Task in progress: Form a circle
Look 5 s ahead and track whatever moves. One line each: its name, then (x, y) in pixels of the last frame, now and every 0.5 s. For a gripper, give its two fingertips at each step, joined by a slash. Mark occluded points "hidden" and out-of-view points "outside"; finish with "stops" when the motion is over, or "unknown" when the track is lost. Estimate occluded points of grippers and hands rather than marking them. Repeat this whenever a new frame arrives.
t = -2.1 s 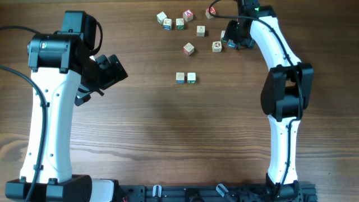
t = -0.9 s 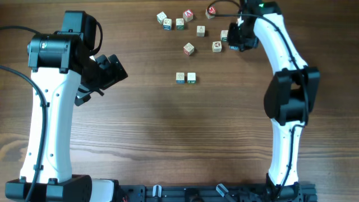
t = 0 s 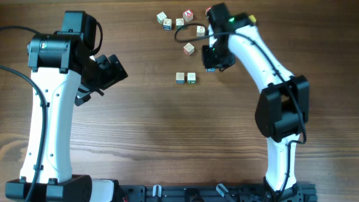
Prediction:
wooden letter block with blue side: (211, 66) (210, 74) (207, 75) (207, 76) (207, 77) (207, 79) (205, 77) (202, 78) stops
robot's right gripper: (207, 67)/(214, 67) (206, 74)/(213, 74) (204, 76)/(210, 76) (202, 76)/(212, 77) (206, 79)/(212, 79) (204, 79)/(210, 80) (202, 77)/(208, 78) (199, 77)/(206, 78) (199, 77)/(206, 78) (198, 75)/(208, 76) (206, 81)/(206, 81)

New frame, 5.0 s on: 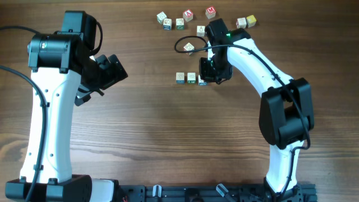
robot's right gripper: (206, 81)/(206, 81) (211, 90)/(211, 90) (214, 81)/(214, 81) (209, 90)/(210, 90) (204, 88)/(204, 88) (202, 86)/(202, 86) (200, 85)/(200, 85) (208, 91)/(208, 91) (211, 74)/(211, 74) (209, 72)/(209, 72) (207, 75)/(207, 75)

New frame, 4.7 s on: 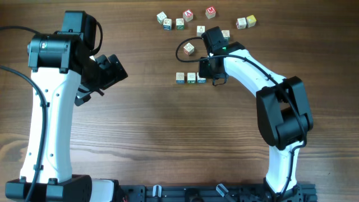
robot's right gripper: (207, 73)/(208, 73) (207, 75)/(207, 75) (205, 75)/(205, 75) (204, 75)/(204, 75) (204, 76)/(205, 76) (203, 77)/(204, 77) stops

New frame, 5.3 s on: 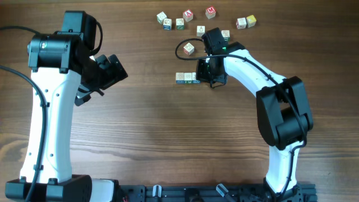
robot's right gripper: (202, 79)/(202, 79) (202, 79)/(202, 79) (207, 82)/(207, 82) (208, 66)/(209, 66) (204, 55)/(204, 55) (199, 54)/(200, 54) (192, 56)/(192, 56) (195, 63)/(196, 63) (196, 65)/(197, 65) stops

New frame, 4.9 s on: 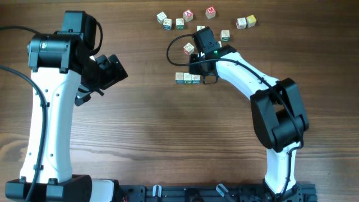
robot's right gripper: (197, 68)/(197, 68) (197, 68)/(197, 68) (197, 68)/(197, 68) (197, 69)/(197, 69) (197, 70)/(197, 70) (197, 70)/(197, 70) (197, 70)/(197, 70) (201, 68)/(201, 68) (209, 73)/(210, 73) (205, 76)/(205, 76) (203, 76)/(203, 76)

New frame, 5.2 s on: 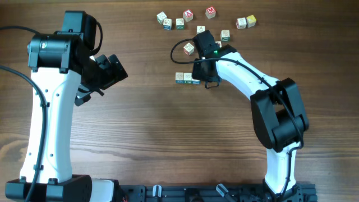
robot's right gripper: (203, 75)/(203, 75) (202, 75)/(203, 75) (204, 79)/(204, 79) (203, 80)/(203, 80) (202, 79)/(202, 79) (209, 85)/(209, 85) (208, 68)/(209, 68) (182, 46)/(183, 46) (177, 51)/(177, 51) (174, 57)/(174, 57) (177, 60)/(177, 60)

